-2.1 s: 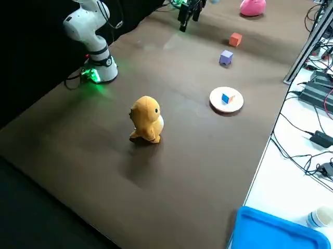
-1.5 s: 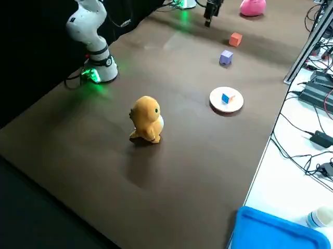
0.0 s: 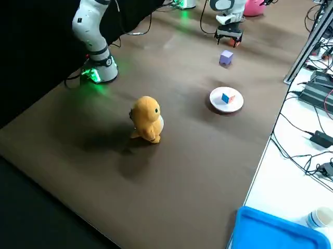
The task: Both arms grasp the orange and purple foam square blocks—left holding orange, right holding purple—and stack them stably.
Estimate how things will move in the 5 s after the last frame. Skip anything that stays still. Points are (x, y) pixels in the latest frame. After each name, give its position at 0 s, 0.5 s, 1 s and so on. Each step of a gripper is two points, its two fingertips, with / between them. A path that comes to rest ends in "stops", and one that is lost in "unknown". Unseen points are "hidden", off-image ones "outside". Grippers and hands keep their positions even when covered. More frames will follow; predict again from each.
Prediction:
orange foam block: (236, 39) (236, 39) (236, 39) (236, 39) (236, 39) (236, 39) hidden hidden hidden hidden (224, 48)
purple foam block: (226, 58) (226, 58) (226, 58) (226, 58) (226, 58) (225, 57) (227, 54) (229, 52) stops
left gripper: (218, 44)/(234, 47) (219, 47)/(234, 51) (220, 51)/(235, 55) (221, 53)/(234, 59) (219, 54)/(232, 60) (221, 54)/(229, 60) (223, 51)/(231, 58) (225, 49)/(233, 56) stops
right gripper: (260, 6)/(267, 5) (255, 14)/(264, 14) (249, 22)/(260, 23) (245, 28)/(257, 30) (241, 31)/(253, 33) (236, 34)/(248, 36) (233, 37)/(244, 40) (230, 40)/(242, 42) (230, 40)/(240, 43) (226, 42)/(236, 45) (220, 46)/(230, 50)

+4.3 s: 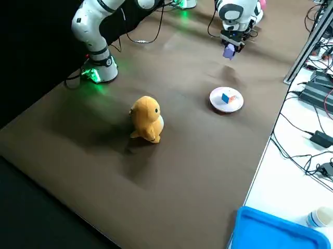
purple foam block: (229, 51) (229, 51) (229, 47) (228, 42) (228, 42) stops
left gripper: (225, 48)/(234, 55) (225, 47)/(233, 54) (224, 44)/(233, 51) (223, 39)/(234, 46) (223, 39)/(233, 45) (222, 39)/(233, 45) stops
right gripper: (229, 40)/(239, 43) (222, 44)/(232, 48) (220, 46)/(230, 51) stops

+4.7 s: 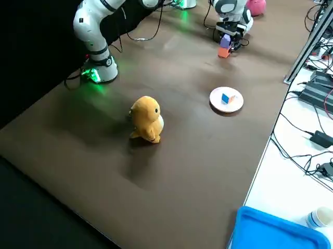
left gripper: (221, 38)/(232, 45) (218, 40)/(233, 46) (218, 40)/(233, 46) (218, 39)/(234, 45) (218, 38)/(234, 44) (218, 36)/(234, 42) (220, 36)/(236, 41) (223, 35)/(238, 41) (221, 35)/(238, 36) (219, 35)/(236, 30) (203, 41)/(218, 29)
right gripper: (220, 47)/(231, 52) (220, 47)/(231, 52) (220, 47)/(232, 52) (219, 46)/(233, 53) (219, 45)/(235, 53) (222, 43)/(238, 51) (232, 38)/(247, 43) (243, 32)/(255, 36) (248, 24)/(259, 28) (252, 17)/(262, 20) outside

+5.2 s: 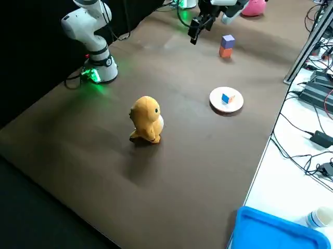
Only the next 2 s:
left gripper: (194, 44)/(208, 30) (187, 42)/(200, 29) (184, 42)/(197, 29) (181, 42)/(195, 30) (178, 43)/(193, 30)

